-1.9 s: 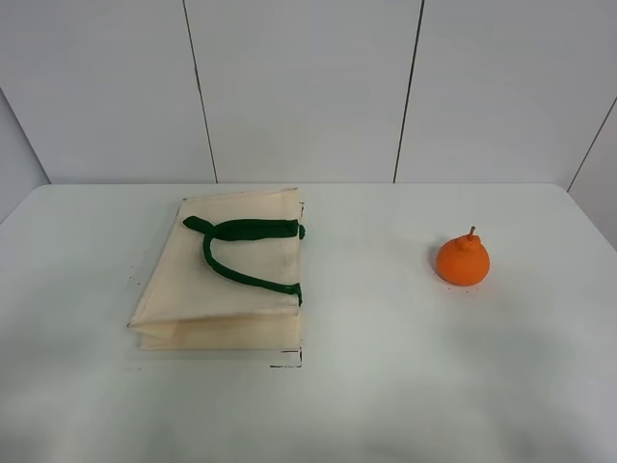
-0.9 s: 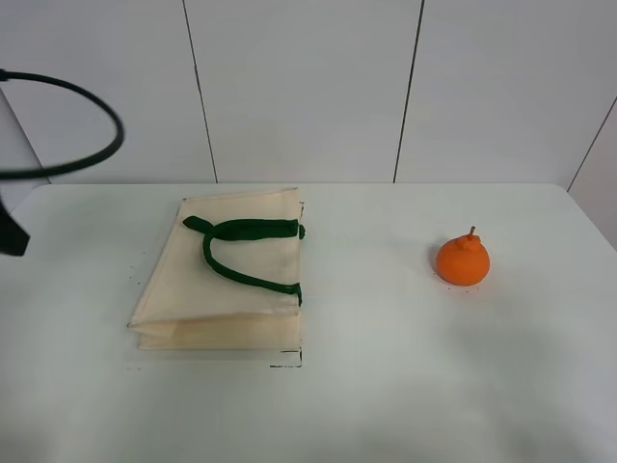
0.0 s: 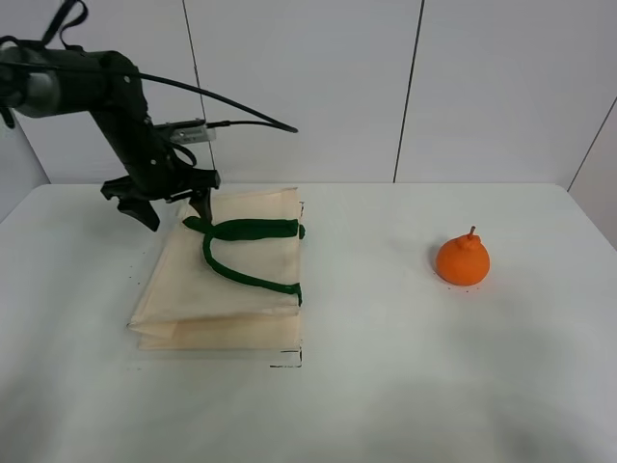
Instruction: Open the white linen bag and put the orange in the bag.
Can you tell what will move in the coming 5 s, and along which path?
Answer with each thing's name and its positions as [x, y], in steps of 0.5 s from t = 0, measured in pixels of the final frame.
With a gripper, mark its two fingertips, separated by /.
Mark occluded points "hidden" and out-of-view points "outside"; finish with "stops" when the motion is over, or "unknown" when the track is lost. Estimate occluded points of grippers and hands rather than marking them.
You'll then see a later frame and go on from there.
white linen bag with green handles: [226, 272] [226, 272] [226, 272] [226, 272] [223, 268] [221, 252] [222, 241] [223, 241] [223, 241] [223, 241] [223, 236]
orange with stem: [463, 260] [463, 260] [463, 260] [463, 260] [463, 260] [463, 260] [463, 260] [463, 260] [463, 260] [463, 260] [436, 202]
left gripper: [155, 231]/[208, 224] [178, 247]/[227, 244] [188, 263]/[232, 260] [207, 264]/[216, 262] [199, 177]/[206, 176] [185, 100]/[194, 98] [177, 69]/[188, 68] [177, 69]/[188, 68] [177, 69]/[188, 68] [177, 69]/[188, 68] [171, 59]/[183, 58]
right gripper: outside outside outside outside outside outside outside [461, 225]/[524, 222] [439, 251]/[498, 246] [447, 261]/[485, 253] [429, 202]/[459, 193]

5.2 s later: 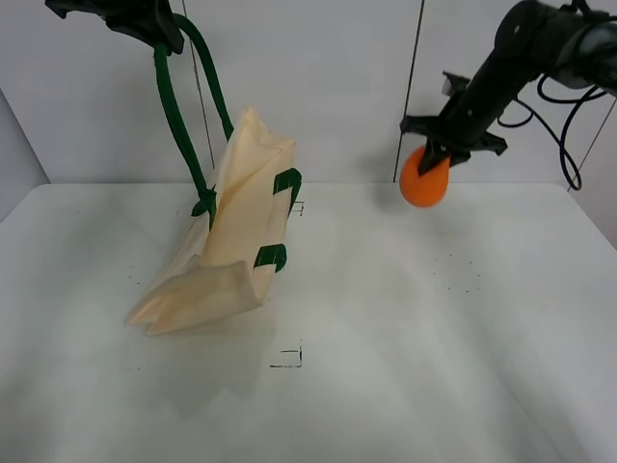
orange with stem: [424, 176] [329, 125] [256, 174] [243, 186] [235, 200] [232, 233] [232, 251] stops
right gripper: [420, 175]/[449, 166] [324, 124]/[356, 117] [253, 174]/[283, 165] [239, 185]/[272, 180] [228, 191]/[267, 193] [243, 191]/[299, 194] [322, 185]/[378, 178] [408, 166]/[463, 167] [451, 169]/[511, 172] [480, 190]/[550, 193] [521, 231]/[604, 231]

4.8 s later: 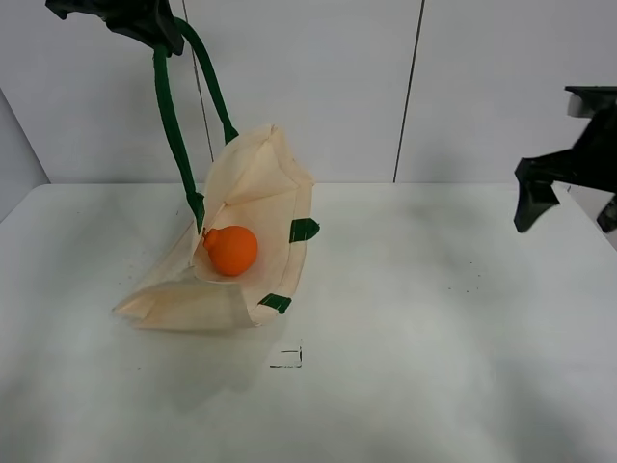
white linen bag with green handles: [229, 239] [229, 239] [232, 248] [236, 269] [237, 275] stops
left gripper: [170, 56]/[180, 54] [170, 56]/[180, 54] [174, 78]/[185, 76] [196, 157]/[205, 156] [204, 214]/[238, 211] [178, 219]/[225, 220] [147, 186]/[199, 189] [97, 200]/[151, 198] [57, 210]/[120, 207] [6, 315]/[55, 311] outside

